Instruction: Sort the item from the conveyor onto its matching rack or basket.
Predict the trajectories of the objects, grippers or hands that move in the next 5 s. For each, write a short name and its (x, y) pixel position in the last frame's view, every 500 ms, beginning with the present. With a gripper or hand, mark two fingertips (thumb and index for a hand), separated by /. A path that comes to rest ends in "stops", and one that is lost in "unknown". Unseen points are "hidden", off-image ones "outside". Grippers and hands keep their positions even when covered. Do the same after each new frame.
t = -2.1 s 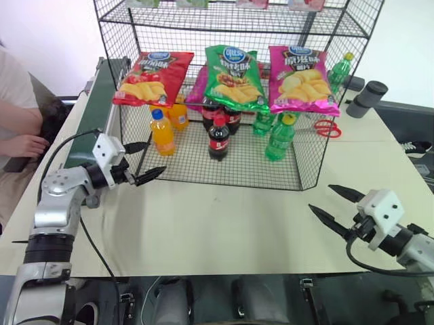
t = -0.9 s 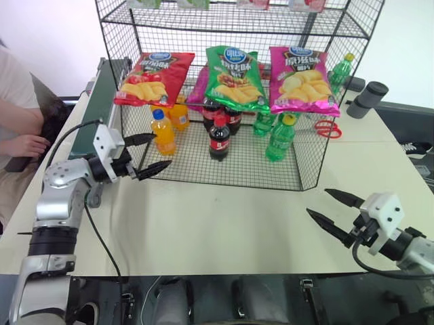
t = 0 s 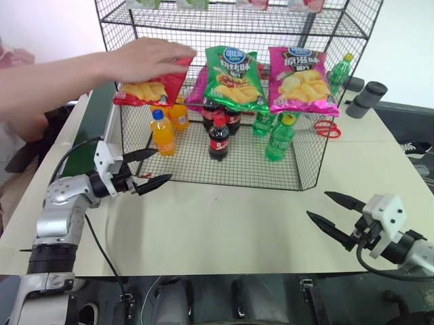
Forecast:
green chip bag: (235, 79) (164, 81) (75, 85) (9, 97) (57, 60) (94, 45) (107, 77) (98, 89) (93, 102) (89, 116) (83, 132)
left gripper: (158, 150)/(173, 175) (158, 153)/(173, 177) (159, 155)/(172, 179) (159, 156)/(172, 180) (157, 155)/(172, 179) (156, 156)/(172, 180) (153, 158)/(170, 182) (130, 158)/(152, 184) (71, 165)/(100, 192) (39, 181)/(65, 207) (44, 182)/(69, 207)
right gripper: (324, 192)/(306, 211) (319, 189)/(300, 211) (314, 188)/(294, 213) (309, 188)/(288, 215) (305, 184)/(285, 212) (305, 179)/(285, 206) (300, 174)/(280, 201) (273, 170)/(257, 198) (249, 174)/(238, 204) (237, 186)/(229, 217) (236, 188)/(228, 219)
human hand on the left: (3, 56)/(1, 47) (9, 67)/(4, 63) (9, 76)/(3, 77) (9, 82)/(3, 90) outside outside outside outside outside outside outside
human hand on the right: (178, 56)/(197, 52) outside outside outside (54, 9)/(65, 4) (74, 45)/(82, 35) (87, 104)/(93, 91) (32, 148)/(41, 153) (28, 158)/(38, 159) stops

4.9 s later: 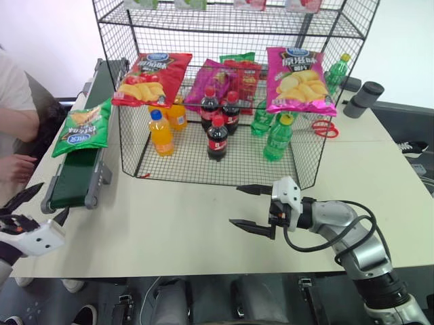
green chip bag: (84, 129) (78, 148) (71, 167) (67, 181) (71, 175) (112, 192) (166, 211) (226, 176) (234, 171) (236, 177) (244, 131)
left gripper: (44, 182)/(69, 207) (43, 183)/(68, 207) (50, 177)/(73, 205) (52, 180)/(71, 204) (73, 184)/(75, 187) (105, 191)/(105, 192) (152, 204)/(149, 202) (197, 168)/(193, 166) (206, 162)/(202, 160) (204, 162)/(200, 160) (185, 146)/(194, 155)
right gripper: (236, 188)/(229, 219) (236, 188)/(228, 219) (237, 186)/(228, 217) (244, 185)/(233, 215) (248, 183)/(237, 213) (250, 182)/(239, 212) (261, 179)/(254, 207) (279, 173)/(283, 198) (271, 177)/(258, 200) (252, 188)/(248, 192) (260, 140)/(256, 140)

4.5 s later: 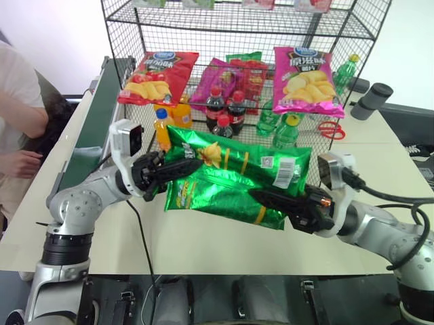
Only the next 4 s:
green chip bag: (236, 177) (244, 131) (252, 85) (256, 76) (241, 72) (229, 71) (220, 70) (220, 74) (221, 79)
left gripper: (204, 162)/(200, 160) (185, 146)/(194, 155) (167, 131)/(188, 150) (159, 132)/(184, 149) (162, 129)/(187, 146) (163, 135)/(189, 151) (164, 136)/(189, 153) (163, 138)/(188, 157) (148, 160)/(165, 181)
right gripper: (252, 188)/(248, 192) (260, 140)/(256, 140) (267, 93)/(264, 89) (266, 85)/(264, 80) (247, 80)/(244, 75) (241, 65)/(239, 58) (229, 74)/(218, 73) (220, 65)/(198, 81) (302, 190)/(279, 216)
human hand on the right: (33, 154)/(43, 156) (32, 154)/(41, 156) (31, 154)/(40, 156) (30, 154)/(39, 156) (22, 158)/(32, 160) (18, 161)/(28, 163) (19, 160)/(28, 162) (22, 158)/(32, 160) (24, 159)/(33, 161)

